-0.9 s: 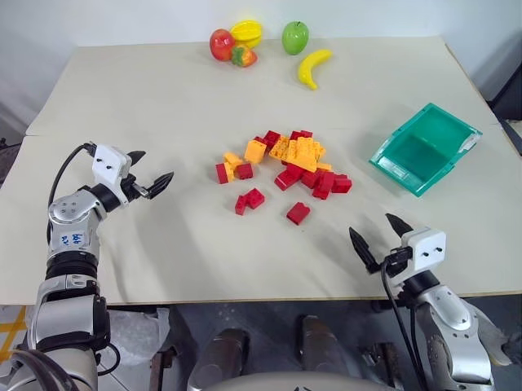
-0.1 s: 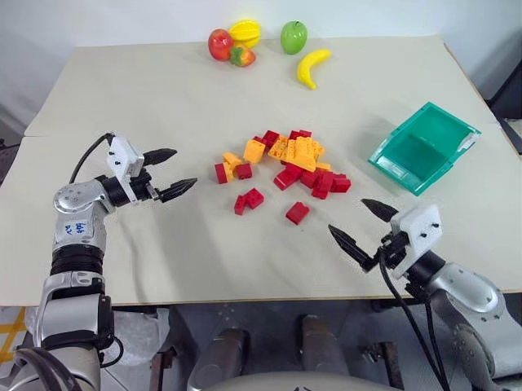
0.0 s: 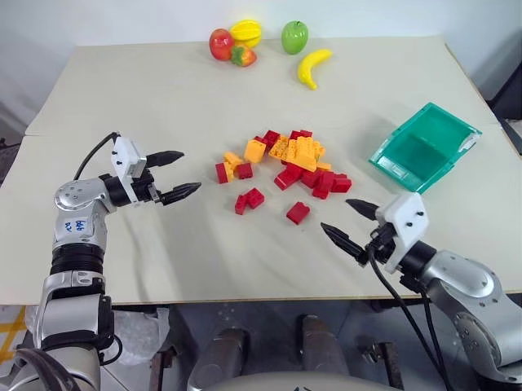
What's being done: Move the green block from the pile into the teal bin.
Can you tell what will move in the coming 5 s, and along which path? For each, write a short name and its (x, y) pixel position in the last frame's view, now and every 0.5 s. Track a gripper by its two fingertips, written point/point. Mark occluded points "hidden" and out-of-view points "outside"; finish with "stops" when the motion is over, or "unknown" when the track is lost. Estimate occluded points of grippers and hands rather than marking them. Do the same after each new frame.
green block: hidden hidden hidden (315, 159) (329, 160) (324, 157) (319, 154) (316, 145) (354, 150) (393, 154) (424, 160)
large yellow block: (305, 150) (304, 149) (313, 149) (327, 138) (341, 140) (337, 139) (333, 138) (330, 135) (334, 136) (337, 136) (341, 138)
yellow block: (316, 151) (313, 150) (319, 152) hidden (382, 143) (378, 141) (374, 138) hidden hidden hidden (380, 142)
yellow block: (322, 169) (319, 167) hidden hidden (367, 170) (363, 169) (359, 169) (356, 168) (359, 168) (363, 168) (367, 169)
red block: (321, 191) hidden hidden (325, 211) (338, 233) (336, 231) (333, 229) (330, 228) (333, 228) (336, 229) (339, 229)
red block: (325, 180) hidden hidden (325, 194) (338, 197) (334, 196) (331, 194) (328, 193) (331, 193) (334, 194) (338, 195)
red block: (341, 184) (338, 181) (335, 179) (341, 187) (359, 191) (355, 189) (351, 187) (348, 186) (351, 186) (355, 187) (359, 188)
red block: (311, 178) hidden hidden (325, 178) (334, 176) (332, 174) (330, 173) (329, 172) (332, 172) (335, 172) (338, 173)
red block: hidden hidden hidden hidden (369, 154) hidden hidden hidden hidden hidden (357, 150)
left gripper: (184, 153)/(201, 184) (189, 157)/(206, 189) (193, 161)/(208, 193) (195, 161)/(211, 192) (201, 163)/(216, 195) (204, 164)/(219, 196) (207, 165)/(222, 197) (210, 165)/(225, 197) (226, 160)/(242, 192) (242, 156)/(258, 188) (244, 160)/(259, 192)
right gripper: (345, 200)/(321, 222) (308, 173)/(294, 186) (290, 150)/(283, 155) (343, 152)/(337, 159) (383, 185)/(374, 194) (361, 169)/(351, 181) (339, 154)/(328, 168) (321, 135)/(309, 152) (351, 145)/(332, 166) (381, 156)/(356, 180) (395, 181)/(368, 209)

